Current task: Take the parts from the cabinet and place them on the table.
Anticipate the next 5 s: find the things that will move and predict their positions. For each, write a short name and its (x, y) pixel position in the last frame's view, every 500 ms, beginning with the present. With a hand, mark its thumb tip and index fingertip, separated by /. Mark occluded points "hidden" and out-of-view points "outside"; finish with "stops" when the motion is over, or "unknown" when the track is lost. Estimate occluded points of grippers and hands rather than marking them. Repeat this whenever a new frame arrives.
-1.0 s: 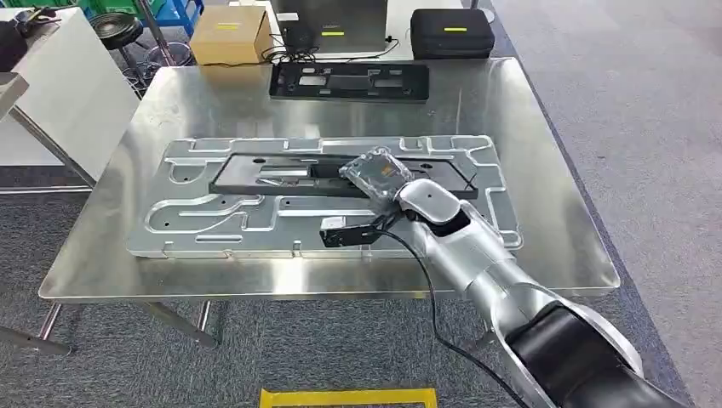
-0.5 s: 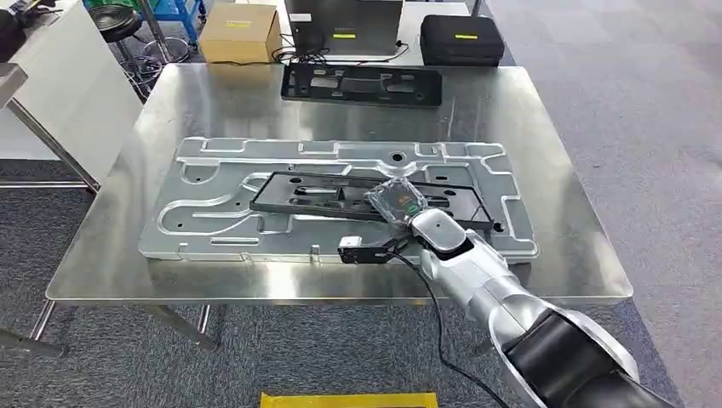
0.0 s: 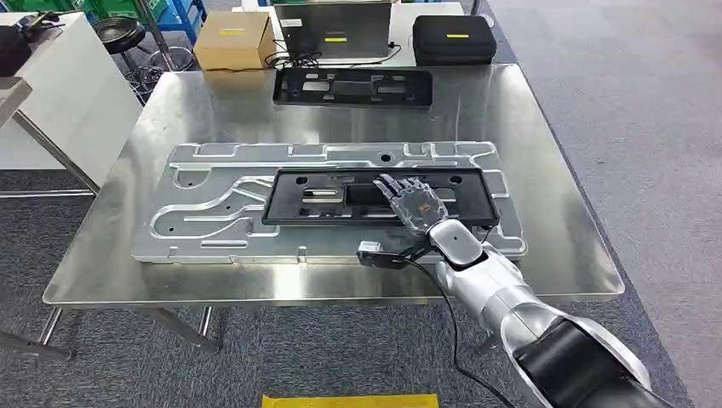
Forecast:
black plastic license plate holder: (380, 196) (382, 195) (384, 194) (404, 197) (382, 185) (383, 156) (370, 129) (364, 104) (352, 88) (363, 72) (353, 62)
five-fingered robot hand: (371, 219)/(376, 181) (372, 228)/(384, 163) (373, 237)/(391, 145) (605, 294)/(659, 228) (631, 352)/(683, 313) outside outside outside outside outside outside

